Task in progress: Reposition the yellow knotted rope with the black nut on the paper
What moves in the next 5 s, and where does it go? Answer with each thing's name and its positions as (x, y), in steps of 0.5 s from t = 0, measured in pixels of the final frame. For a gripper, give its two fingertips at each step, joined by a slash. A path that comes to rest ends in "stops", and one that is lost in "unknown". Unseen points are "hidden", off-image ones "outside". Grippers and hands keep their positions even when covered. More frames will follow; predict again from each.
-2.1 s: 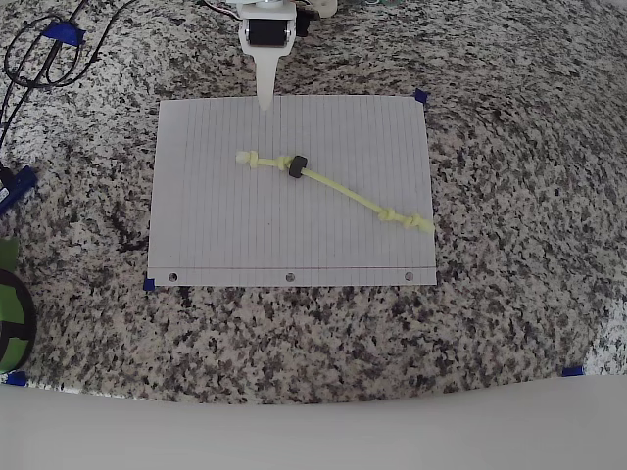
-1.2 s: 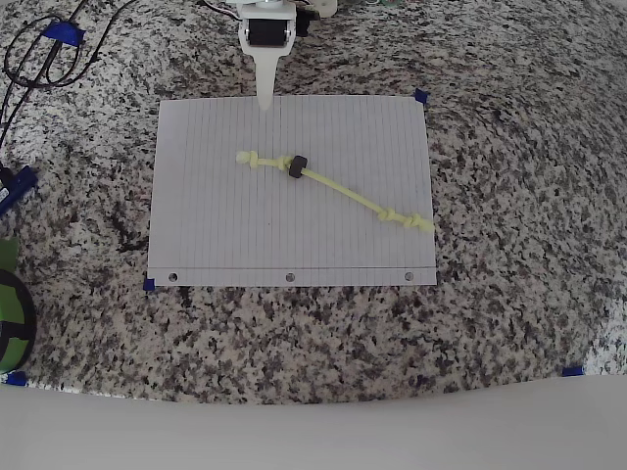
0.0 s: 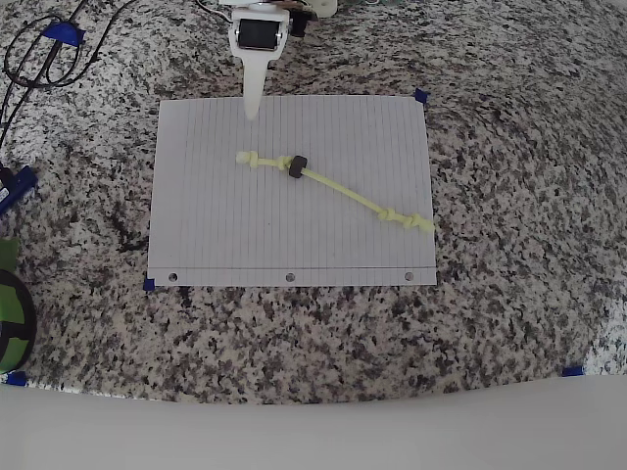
yellow knotted rope: (335, 187) (335, 187) (335, 187) (335, 187) (335, 187) (335, 187) (334, 185) (304, 171) (240, 156) (164, 139) (156, 132)
black nut: (298, 166) (298, 166) (298, 166) (298, 166) (298, 166) (298, 166) (298, 164) (297, 163) (262, 165) (182, 154) (159, 152)
white robot gripper: (251, 119)/(252, 116) (245, 128)/(246, 124) (239, 137)/(240, 132) (238, 148)/(239, 139) (242, 162)/(243, 147) (246, 171)/(248, 150) (249, 168)/(250, 152) (217, 156)/(219, 147) (156, 132)/(163, 125) (103, 89)/(112, 83) (126, 87)/(133, 82)

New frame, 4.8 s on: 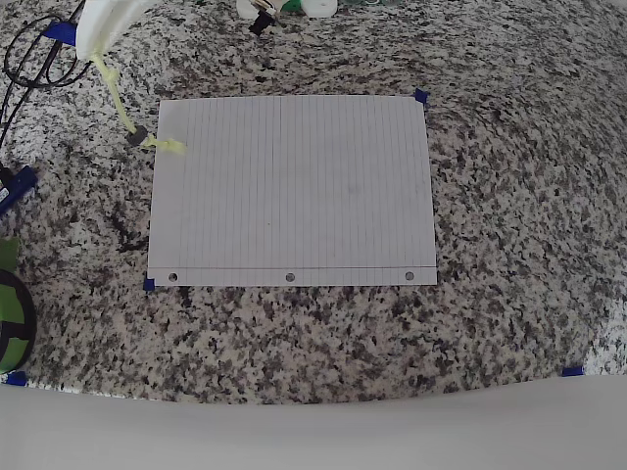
yellow knotted rope: (127, 119) (200, 150) (249, 169) (287, 159) (305, 148) (311, 145) stops
black nut: (138, 136) (190, 176) (225, 183) (255, 173) (266, 166) stops
white robot gripper: (83, 60)/(93, 56) (189, 129)/(193, 122) (297, 145)/(293, 137) (358, 134)/(349, 129) (386, 131)/(363, 117) (349, 141)/(329, 120) (274, 155)/(269, 132) (232, 163)/(236, 138) (225, 164)/(231, 139) (231, 167)/(237, 143) (237, 168)/(241, 148)

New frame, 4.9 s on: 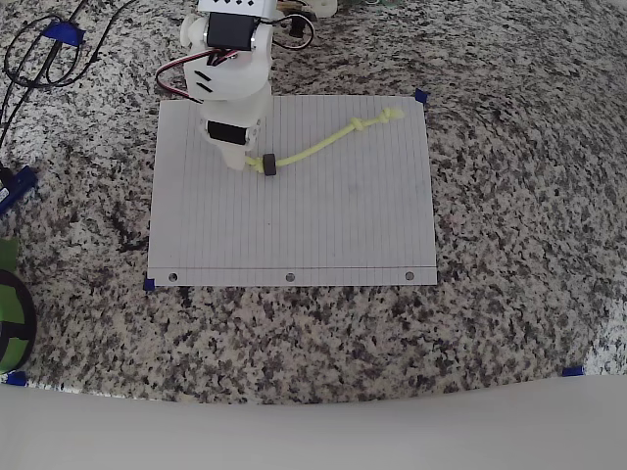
yellow knotted rope: (312, 146) (312, 146) (312, 148) (306, 145) (283, 147) (222, 145) (185, 138) (175, 133) (254, 156) (317, 158) (340, 152)
black nut: (269, 164) (267, 163) (267, 163) (267, 158) (246, 154) (233, 163) (202, 155) (184, 148) (247, 166) (297, 171) (309, 172)
white robot gripper: (236, 169)/(241, 147) (238, 164)/(241, 151) (227, 168)/(233, 146) (222, 161)/(228, 147) (196, 148)/(205, 135) (158, 121)/(169, 111) (128, 100)/(141, 92) (137, 111)/(148, 102) (263, 140)/(259, 127) (361, 147)/(341, 133) (399, 143)/(360, 126)

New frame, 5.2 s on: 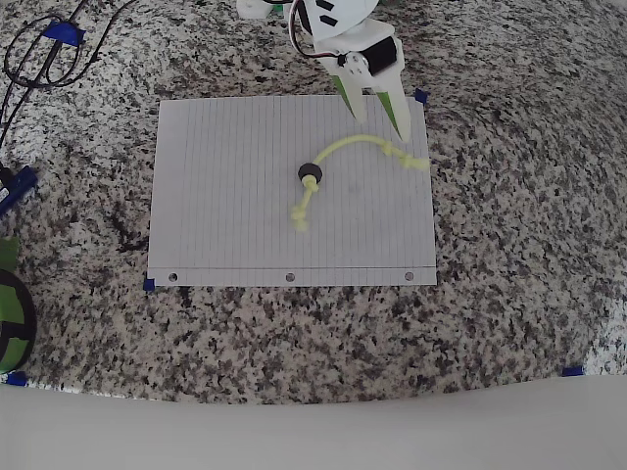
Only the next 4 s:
white robot gripper: (408, 143)/(362, 124) (367, 134)/(335, 120) (300, 125)/(288, 115) (260, 117)/(261, 113) (266, 115)/(267, 111) stops

